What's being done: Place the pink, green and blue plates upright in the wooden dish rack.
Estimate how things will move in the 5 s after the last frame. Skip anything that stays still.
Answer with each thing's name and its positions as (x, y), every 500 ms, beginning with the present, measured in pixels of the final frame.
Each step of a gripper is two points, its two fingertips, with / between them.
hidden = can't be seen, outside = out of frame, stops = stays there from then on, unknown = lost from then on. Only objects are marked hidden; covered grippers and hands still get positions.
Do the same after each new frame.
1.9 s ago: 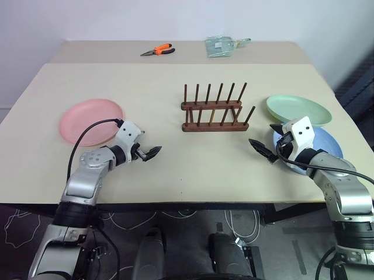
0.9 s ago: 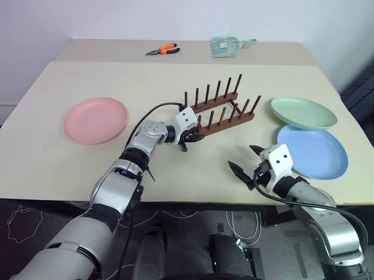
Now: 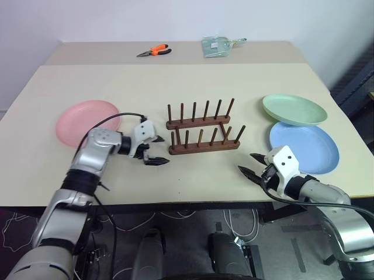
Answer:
wooden dish rack: (204, 129) (208, 129) (207, 117) (206, 111) (207, 108) stops
pink plate: (89, 123) (95, 122) (93, 123) (91, 124) (91, 124) (91, 124) (92, 122) (97, 121) (134, 55) (188, 61) (199, 64)
left gripper: (170, 161)/(165, 140) (180, 158)/(177, 151) (182, 139)/(179, 136) (178, 135)/(176, 133) (178, 144)/(175, 140) (152, 139)/(145, 135) (88, 126)/(82, 130) (75, 129)/(73, 134) (101, 55)/(100, 61) (155, 53)/(154, 57) (169, 47)/(161, 48)
right gripper: (237, 166)/(250, 154) (237, 154)/(241, 151) (234, 139)/(237, 137) (235, 140)/(238, 138) (229, 131)/(232, 129) (227, 134)/(233, 131) (220, 140)/(237, 125) (221, 142)/(240, 124) (208, 115)/(228, 86) (206, 92)/(214, 85) (205, 94)/(209, 96)

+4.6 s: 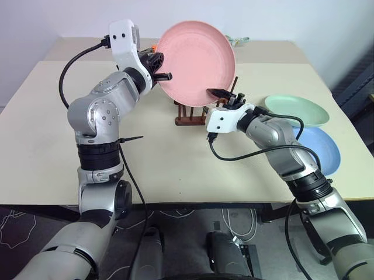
pink plate: (195, 64) (199, 64) (237, 34) (243, 51) (247, 76) (241, 85) (239, 84) (241, 84) stops
green plate: (297, 110) (299, 111) (299, 111) (299, 111) (299, 111) (299, 111) (298, 107) (308, 96) (280, 3) (222, 55) (217, 75)
left gripper: (163, 55)/(161, 58) (170, 46)/(161, 47) (177, 109)/(160, 94) (193, 142)/(179, 124) (192, 145)/(178, 127) (191, 147)/(178, 129) (195, 148)/(183, 129) (194, 150)/(181, 131) (182, 139)/(168, 124) (169, 139)/(154, 125) (172, 140)/(157, 125)
right gripper: (206, 89)/(213, 86) (205, 95)/(209, 98) (227, 63)/(233, 60) (234, 72)/(240, 71) (238, 83)/(244, 81) (282, 66)/(310, 55) (291, 127)/(309, 108) (303, 118)/(307, 115) (282, 3)/(290, 1) (214, 68)/(224, 68) (216, 69)/(232, 62)

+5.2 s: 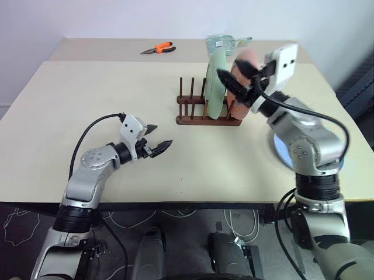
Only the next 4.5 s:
blue plate: (309, 149) (309, 148) (312, 134) (287, 76) (220, 34) (190, 60) (189, 57) (188, 73) (187, 82) (183, 83)
left gripper: (173, 140)/(158, 125) (193, 150)/(180, 132) (205, 156)/(193, 137) (182, 148)/(168, 132) (155, 138)/(139, 124) (155, 137)/(138, 124) (157, 138)/(141, 125) (158, 139)/(142, 125) (158, 139)/(142, 126) (161, 145)/(145, 131)
right gripper: (217, 69)/(235, 60) (252, 113)/(270, 103) (281, 140)/(292, 134) (276, 71)/(282, 69) (219, 14)/(227, 14) (182, 35)/(189, 34) (183, 28)/(190, 28) (184, 41)/(192, 39) (179, 10)/(205, 9) (247, 106)/(272, 94)

